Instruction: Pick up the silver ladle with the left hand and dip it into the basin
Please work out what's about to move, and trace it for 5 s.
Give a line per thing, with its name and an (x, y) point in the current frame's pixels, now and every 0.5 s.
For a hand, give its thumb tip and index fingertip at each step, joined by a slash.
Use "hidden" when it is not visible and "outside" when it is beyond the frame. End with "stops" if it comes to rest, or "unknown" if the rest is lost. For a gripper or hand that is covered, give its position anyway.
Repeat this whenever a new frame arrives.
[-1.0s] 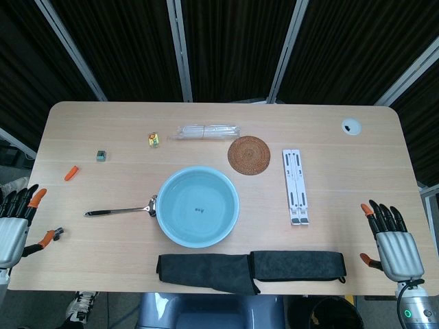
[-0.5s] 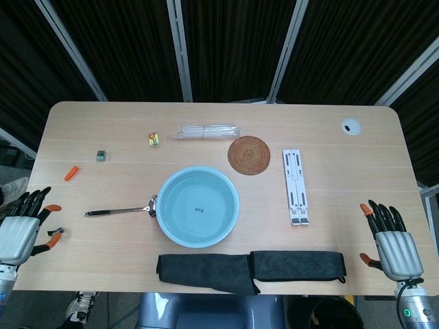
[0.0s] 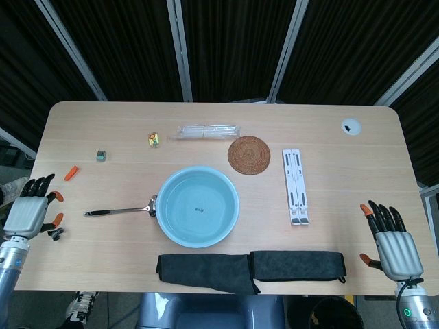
silver ladle with black handle: (127, 208) (127, 208) (127, 208) (127, 208) (127, 209) (127, 210) (125, 211) (123, 217) (120, 232) (130, 249) (142, 250)
left robot hand: (62, 214)/(62, 200) (90, 212)/(90, 202) (103, 214)/(103, 206) (112, 214)/(112, 206) (118, 215)/(118, 208) (119, 216)/(119, 211) (117, 217)/(117, 212) (115, 222)/(115, 217) (115, 234)/(115, 228) (124, 249)/(125, 243) (136, 248)/(138, 242)
right robot hand: (361, 254)/(361, 205) (364, 254)/(368, 203) (373, 252)/(379, 200) (378, 250)/(386, 199) (380, 249)/(390, 197) (383, 248)/(395, 197) (384, 248)/(398, 196) (383, 249)/(395, 197) (382, 250)/(394, 198) (382, 250)/(394, 198) (385, 250)/(400, 197)

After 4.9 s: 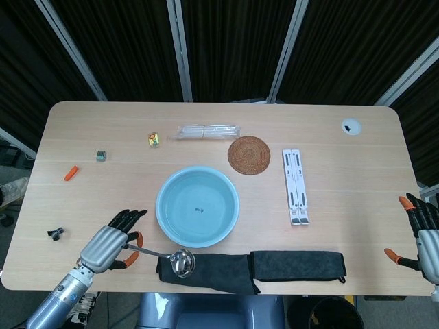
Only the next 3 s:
silver ladle with black handle: (143, 254) (134, 234) (127, 214) (139, 201) (160, 199) (174, 201) (177, 204)
left robot hand: (138, 252)/(140, 246) (129, 233)/(131, 227) (124, 214)/(125, 209) (135, 202)/(136, 197) (154, 199)/(155, 194) (167, 201)/(169, 195) (169, 204)/(171, 198)
right robot hand: (385, 249)/(399, 197) (387, 250)/(401, 198) (385, 250)/(399, 198) (386, 248)/(401, 195) (391, 247)/(407, 194) (395, 248)/(413, 194) (396, 248)/(414, 194)

